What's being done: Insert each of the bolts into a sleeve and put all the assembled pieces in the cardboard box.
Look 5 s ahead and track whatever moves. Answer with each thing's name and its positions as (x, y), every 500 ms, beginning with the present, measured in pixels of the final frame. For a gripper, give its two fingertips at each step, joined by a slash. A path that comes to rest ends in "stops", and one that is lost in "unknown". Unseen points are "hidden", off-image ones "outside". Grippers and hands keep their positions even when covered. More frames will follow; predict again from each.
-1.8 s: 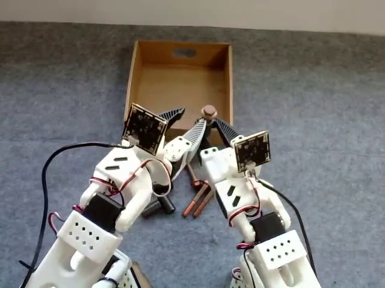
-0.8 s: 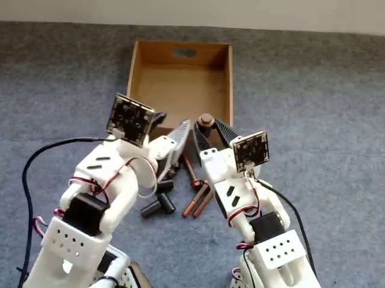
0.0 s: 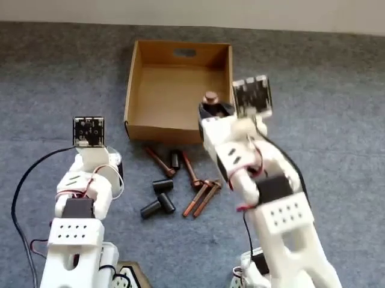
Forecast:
copper bolt: (210, 105) (194, 78) hidden hidden hidden hidden hidden hidden hidden hidden hidden
black sleeve: (210, 108) (195, 79) hidden hidden hidden hidden hidden hidden hidden hidden hidden
left gripper: (102, 149)/(111, 148) (105, 157)/(113, 156) stops
right gripper: (202, 104)/(218, 103) (189, 79)/(203, 76) (207, 99)/(220, 96) (210, 110)/(223, 107) (208, 118)/(221, 116) (206, 119)/(226, 116) (204, 119)/(225, 116) (200, 111)/(221, 107) (192, 111)/(211, 107) (195, 121)/(211, 116) (192, 116)/(206, 112)

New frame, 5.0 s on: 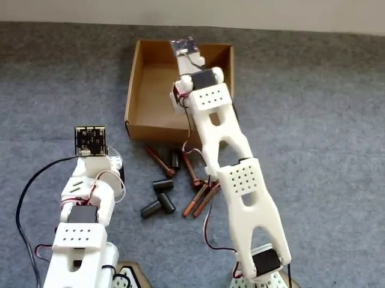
left gripper: (105, 157)/(113, 156) (105, 157)/(113, 156) (105, 157)/(113, 156) (105, 157)/(113, 156) (105, 157)/(113, 156) (105, 157)/(113, 156) (100, 157)/(109, 156) (96, 157)/(104, 156) stops
right gripper: (192, 116)/(206, 112) (194, 122)/(208, 119) (209, 119)/(222, 116) (214, 107)/(227, 104) (224, 91)/(237, 89) (235, 71)/(249, 70) (213, 120)/(227, 116) (191, 168)/(205, 162) (173, 199)/(187, 189) (165, 205)/(180, 195) (159, 208)/(175, 197)

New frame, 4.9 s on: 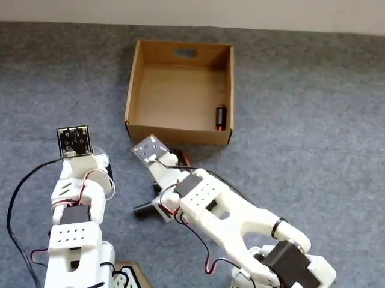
right gripper: (159, 208)/(175, 197) (158, 207)/(174, 197) (158, 206)/(173, 197) (159, 206)/(172, 198) (159, 206)/(172, 198) (163, 204)/(175, 196) (190, 186)/(203, 180) (245, 179)/(259, 176) (245, 197)/(258, 193) (246, 194)/(260, 189) (248, 170)/(263, 166)

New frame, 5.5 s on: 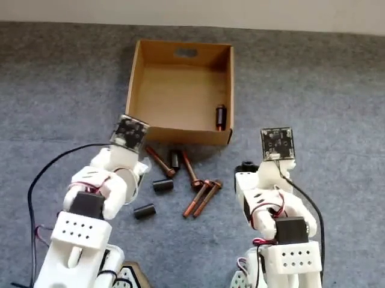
black sleeve: (247, 169) (267, 170) stops
black sleeve: (175, 160) hidden hidden hidden hidden hidden hidden hidden hidden (155, 168) hidden
copper bolt: (161, 162) hidden hidden hidden hidden hidden hidden hidden hidden (146, 169) hidden
copper bolt: (191, 170) (191, 170) hidden hidden hidden hidden hidden hidden hidden (172, 160) hidden
left gripper: (129, 158)/(137, 160) (175, 159)/(183, 165) (180, 166)/(194, 178) (179, 167)/(192, 178) (177, 168)/(191, 179) (177, 168)/(189, 176) (176, 166)/(185, 174) (172, 160)/(177, 167) (168, 155)/(173, 162) (166, 155)/(172, 163) (171, 158)/(175, 170)
right gripper: (239, 167)/(256, 166) (259, 168)/(275, 170) stops

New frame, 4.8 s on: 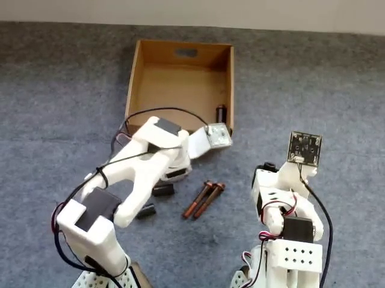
left gripper: (168, 160)/(173, 171) (175, 156)/(179, 168) (181, 152)/(184, 165) (186, 150)/(188, 163) (189, 150)/(190, 164) (191, 150)/(192, 164) (192, 149)/(194, 163) (195, 149)/(196, 163) (196, 145)/(201, 157) (193, 142)/(201, 155) (190, 142)/(196, 155)

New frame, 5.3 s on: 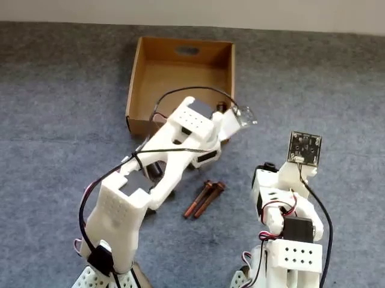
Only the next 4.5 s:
black sleeve: (269, 169) (269, 169) (269, 169) (269, 169) (269, 169) (263, 166) (248, 157) (232, 149) (217, 136) (208, 123)
copper bolt: hidden hidden hidden hidden hidden hidden hidden hidden (139, 87) (134, 69)
left gripper: (188, 142)/(194, 155) (184, 144)/(190, 157) (181, 146)/(186, 159) (182, 152)/(186, 165) (180, 154)/(186, 164) (175, 147)/(180, 153) (160, 125)/(168, 130) (145, 104)/(155, 107) (134, 79)/(147, 80) (130, 61)/(146, 60)
right gripper: (260, 167)/(277, 170) (260, 167)/(277, 170) (260, 167)/(277, 170) (260, 167)/(277, 170) (260, 167)/(277, 170) (254, 164)/(271, 166) (239, 155)/(256, 156) (224, 147)/(241, 146) (209, 134)/(226, 131) (200, 121)/(217, 117)

